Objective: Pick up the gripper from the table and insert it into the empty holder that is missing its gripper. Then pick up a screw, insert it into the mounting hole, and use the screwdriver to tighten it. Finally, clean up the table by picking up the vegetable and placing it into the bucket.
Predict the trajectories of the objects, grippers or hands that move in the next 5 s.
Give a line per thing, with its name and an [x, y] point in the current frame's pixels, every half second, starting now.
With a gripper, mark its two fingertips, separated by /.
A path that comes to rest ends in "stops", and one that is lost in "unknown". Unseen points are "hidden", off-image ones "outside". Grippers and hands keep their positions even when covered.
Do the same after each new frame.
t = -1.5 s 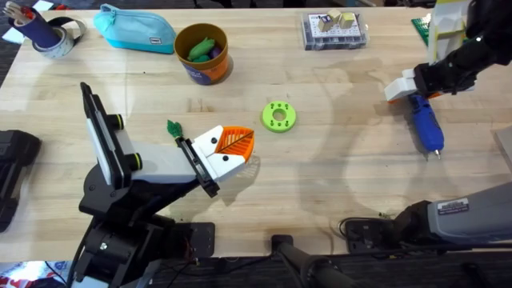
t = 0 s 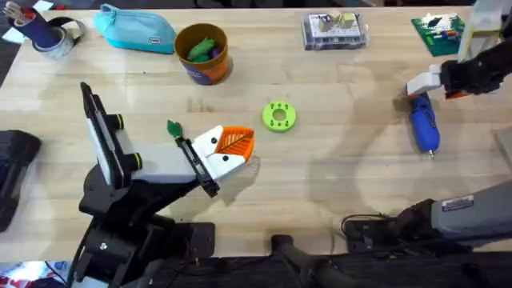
blue electric screwdriver: [422, 118] [422, 117] [427, 108] [439, 86] [462, 51] [361, 38] [284, 45] [239, 46] [225, 54] [217, 59] [218, 61]
right gripper: [406, 97]/[444, 96] [402, 102]/[430, 102] [413, 92]/[431, 92] [429, 69]/[445, 69] [460, 14]/[477, 16] [360, 3]/[378, 0] [272, 12]/[299, 0] [222, 10]/[254, 0] [204, 28]/[236, 10] [194, 39]/[226, 17] [195, 41]/[226, 20]

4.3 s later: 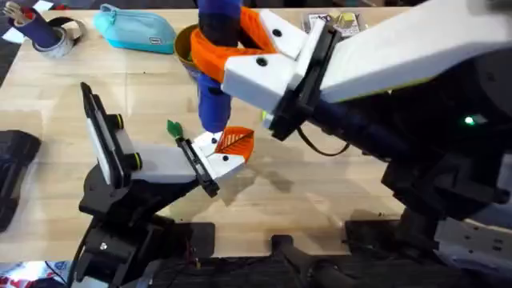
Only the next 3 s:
blue electric screwdriver: [217, 58] [217, 60] [218, 61] [218, 63] [227, 62] [269, 52] [312, 42]
right gripper: [194, 38]/[226, 16] [195, 40]/[226, 19] [195, 42]/[227, 22] [196, 43]/[227, 24] [206, 42]/[236, 24] [250, 38]/[277, 20] [294, 34]/[318, 16]

